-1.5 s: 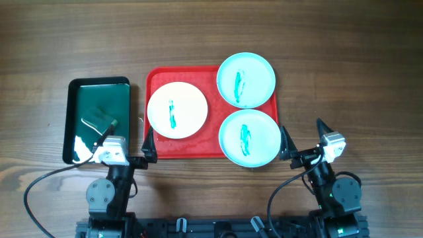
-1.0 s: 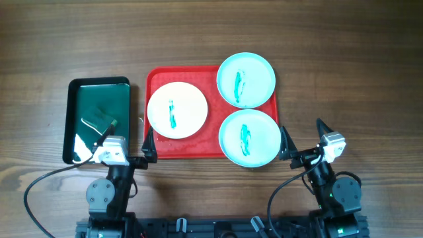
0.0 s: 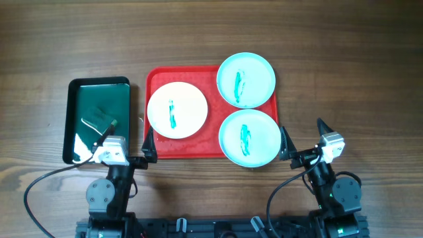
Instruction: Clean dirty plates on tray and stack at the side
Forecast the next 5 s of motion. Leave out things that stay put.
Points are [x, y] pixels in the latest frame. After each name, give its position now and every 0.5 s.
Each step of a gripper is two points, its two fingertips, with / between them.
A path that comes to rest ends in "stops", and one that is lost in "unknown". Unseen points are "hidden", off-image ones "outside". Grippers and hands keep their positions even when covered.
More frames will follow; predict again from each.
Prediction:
green sponge: [99, 122] hidden hidden [99, 122] [99, 122] [99, 122] [100, 122] [102, 123] [106, 120] [120, 102] [159, 106]
robot's left gripper: [115, 127]/[150, 126] [111, 124]/[147, 123] [95, 97]/[136, 92] [139, 103]/[169, 94] [100, 113]/[125, 90] [88, 122]/[109, 99] [95, 123]/[104, 114] [101, 130]/[108, 122] [103, 131]/[107, 126] [100, 101]/[100, 101] [162, 103]/[162, 103]
robot's right gripper: [284, 127]/[317, 120] [289, 123]/[325, 114] [287, 89]/[326, 79] [262, 77]/[294, 73] [212, 98]/[226, 97] [206, 105]/[209, 105] [206, 105]/[206, 105] stops

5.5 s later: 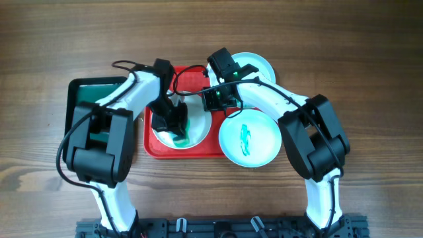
white plate: [182, 120] [178, 101] [177, 106] [175, 113] [175, 109] [175, 106] [175, 111] [177, 110] [175, 109] [177, 110] [176, 113]
green sponge: [180, 134] [174, 113] [173, 106] [169, 122] [174, 122] [166, 110] [180, 115] [191, 111] [175, 107] [188, 110] [148, 94]
robot's left gripper: [186, 134]/[186, 134] [172, 108]/[172, 108] [192, 104]/[192, 104] [166, 108]/[166, 108] [165, 124]/[165, 124] [181, 95]/[181, 95] [186, 116]/[186, 116] [187, 92]/[187, 92] [166, 110]/[166, 110] [198, 100]/[198, 100] [147, 101]/[147, 101]

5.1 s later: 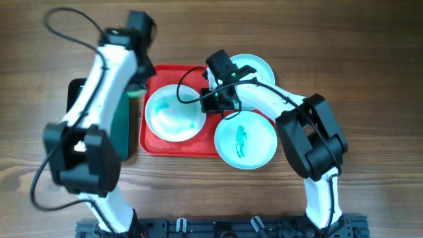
white plate: [175, 113] [191, 98] [193, 91] [190, 98] [222, 100] [276, 100] [313, 100] stops
light blue plate: [245, 140] [245, 140] [245, 140] [245, 140] [245, 140] [245, 140] [245, 140] [245, 140] [246, 140] [220, 120] [195, 111]
green sponge: [136, 90] [113, 92] stops
robot's left gripper: [134, 85]/[134, 85] [107, 89]/[108, 89] [109, 89]/[109, 89] stops
robot's right gripper: [204, 111]/[204, 111] [230, 81]/[230, 81] [212, 64]/[212, 64] [210, 67]/[210, 67] [256, 63]/[257, 63] [345, 100]/[345, 100] [330, 116]/[339, 123] [280, 137]/[292, 140] [277, 143]/[279, 143] [258, 117]/[259, 117] [218, 111]/[218, 111]

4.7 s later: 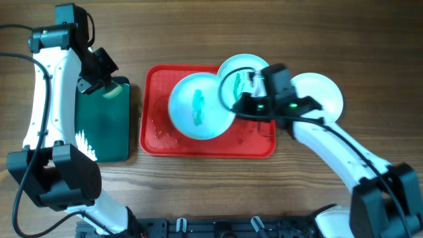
light blue plate: [202, 106] [191, 114] [186, 114] [185, 115] [184, 113] [184, 113] [184, 115] [184, 119] stops
green sponge: [111, 90] [112, 88] [154, 99] [180, 113] [180, 118] [183, 112] [188, 109] [179, 119] [186, 114] [182, 127] [202, 111]
robot's left gripper: [109, 86]/[109, 86] [109, 85]/[109, 85] [152, 89]/[152, 89] [188, 112]/[188, 112] [172, 125]/[172, 125] [185, 98]/[185, 98] [204, 111]/[204, 111] [165, 116]/[165, 116] [199, 115]/[199, 115] [169, 126]/[169, 126] [203, 113]/[203, 113]
robot's right gripper: [234, 107]/[234, 107] [213, 115]/[220, 116] [214, 113]/[214, 113] [213, 113]/[213, 114] [211, 115]/[212, 115] [212, 114]/[212, 114] [212, 114]/[212, 114] [210, 116]/[210, 116] stops

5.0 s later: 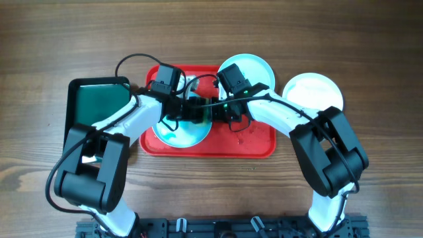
light blue plate: [182, 120] [181, 119] [194, 112] [217, 98] [218, 92] [218, 110] [317, 95] [313, 97] stops
light blue plate: [245, 82] [245, 82] [245, 82] [245, 82] [245, 82] [245, 82] [245, 82] [245, 82] [244, 81] [239, 82] [235, 83]
green sponge: [202, 111] [156, 118] [147, 87] [148, 87] stops
robot's left gripper: [203, 113]/[203, 113] [155, 117]/[155, 117] [144, 80]/[144, 80] [145, 81]/[145, 81] stops
robot's right gripper: [210, 117]/[211, 117] [210, 117]/[210, 117] [225, 105]/[225, 105] [236, 94]/[236, 94] [234, 90]/[235, 90] [245, 100]/[245, 100] [345, 106]/[345, 106] [301, 79]/[313, 86] [263, 100]/[268, 102] [256, 111]/[256, 111] [249, 87]/[249, 87]

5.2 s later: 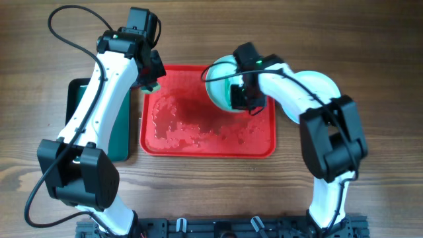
light blue plate: [233, 83] [232, 91] [230, 100] [227, 106] [202, 110] [192, 109] [192, 105] [192, 113] [192, 121] [190, 116] [189, 118]
green sponge: [151, 86] [151, 86] [151, 85] [151, 85] [153, 87] [164, 97] [181, 114] [180, 121] [179, 129] [186, 117] [202, 123]
robot's left gripper: [147, 79]/[148, 79] [147, 79]/[148, 79] [148, 79]/[148, 79] [148, 78]/[148, 78] [150, 78]/[150, 78] [165, 96]/[165, 96] [186, 109]/[187, 109] [196, 102]/[196, 102] [180, 130]/[180, 130] [194, 111]/[194, 111] [207, 131]/[207, 131]
robot's right gripper: [241, 107]/[241, 107] [224, 122]/[224, 122] [264, 112]/[269, 113] [253, 107]/[254, 107] [219, 108]/[225, 108] [221, 107]/[221, 107] [220, 107]/[220, 107] [220, 107]/[220, 107] [218, 117]/[218, 117] [218, 115]/[218, 115] [216, 118]/[216, 118]

